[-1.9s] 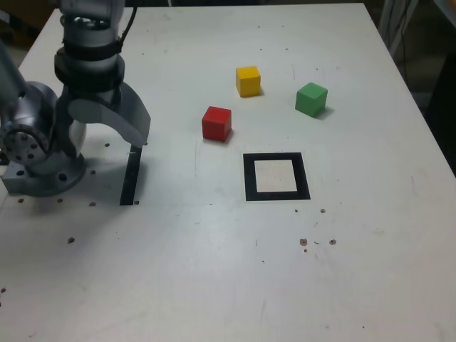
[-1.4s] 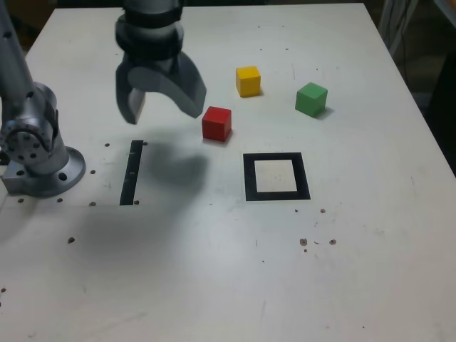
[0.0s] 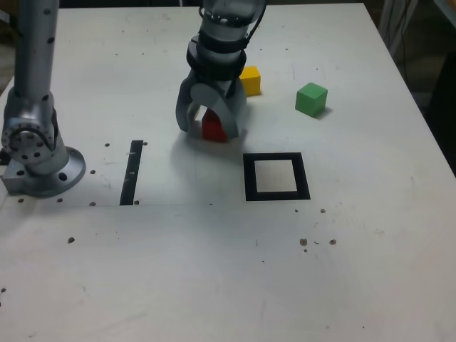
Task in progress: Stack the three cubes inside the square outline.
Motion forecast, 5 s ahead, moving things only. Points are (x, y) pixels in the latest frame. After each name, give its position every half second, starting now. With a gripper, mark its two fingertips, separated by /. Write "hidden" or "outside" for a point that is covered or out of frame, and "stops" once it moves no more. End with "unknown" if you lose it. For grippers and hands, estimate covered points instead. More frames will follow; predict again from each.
red cube: (216, 125) (213, 124) (214, 125) (231, 133) (248, 146) (263, 163) (274, 172) (278, 175) stops
gripper: (226, 141)/(196, 129) (219, 139)/(203, 133) (207, 131)/(199, 128) (221, 140)/(211, 138) (245, 157)/(235, 155) (259, 175)/(250, 173) (286, 188)/(260, 182) (317, 186)/(255, 171) (292, 114)/(230, 104) (278, 47)/(222, 42) (272, 73)/(222, 62)

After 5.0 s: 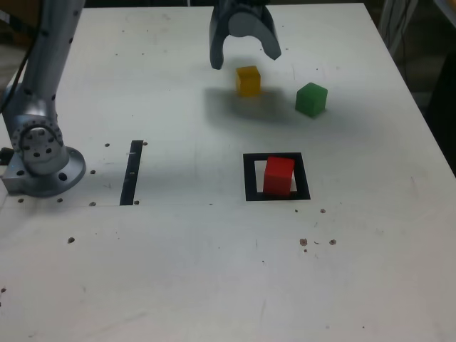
yellow cube: (248, 81) (248, 81) (248, 81) (246, 81) (246, 61) (255, 92) (266, 136) (274, 150) (274, 155) (281, 159) (285, 160)
gripper: (272, 73)/(222, 62) (270, 89)/(230, 80) (259, 95)/(233, 88) (248, 92)/(236, 89) (244, 68)/(235, 66) (256, 119)/(245, 115) (267, 150)/(256, 146) (273, 164)/(261, 159) (282, 169)/(263, 161) (320, 189)/(266, 165) (320, 186)/(260, 158)

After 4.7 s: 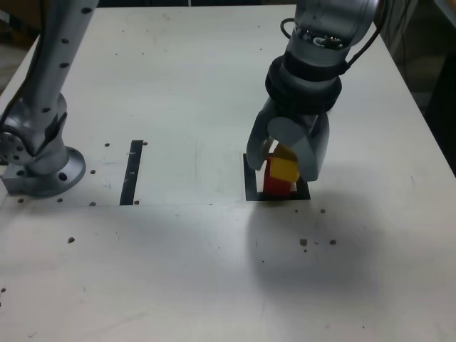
green cube: hidden (311, 100) (311, 100) (311, 100) (311, 100) (311, 100) (310, 100) (309, 100) (297, 95) (285, 90) (279, 95)
gripper: (327, 189)/(265, 162) (314, 181)/(255, 153) (318, 148)/(258, 122) (325, 117)/(275, 86) (328, 108)/(283, 78) (326, 119)/(291, 96) (319, 110)/(303, 100) (311, 106)/(304, 102) (300, 81)/(291, 77) (279, 78)/(268, 75) (279, 108)/(267, 105)

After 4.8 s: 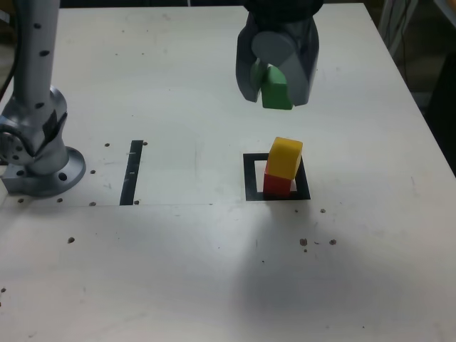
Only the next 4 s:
green cube: (278, 87) (281, 107) (283, 128) (285, 136) stops
gripper: (280, 97)/(268, 94) (281, 127)/(269, 123) (283, 141)/(271, 137) (290, 145)/(276, 140) (332, 155)/(272, 134) (311, 104)/(242, 86) (198, 91)/(130, 75) (169, 152)/(104, 142) (154, 161)/(91, 149)

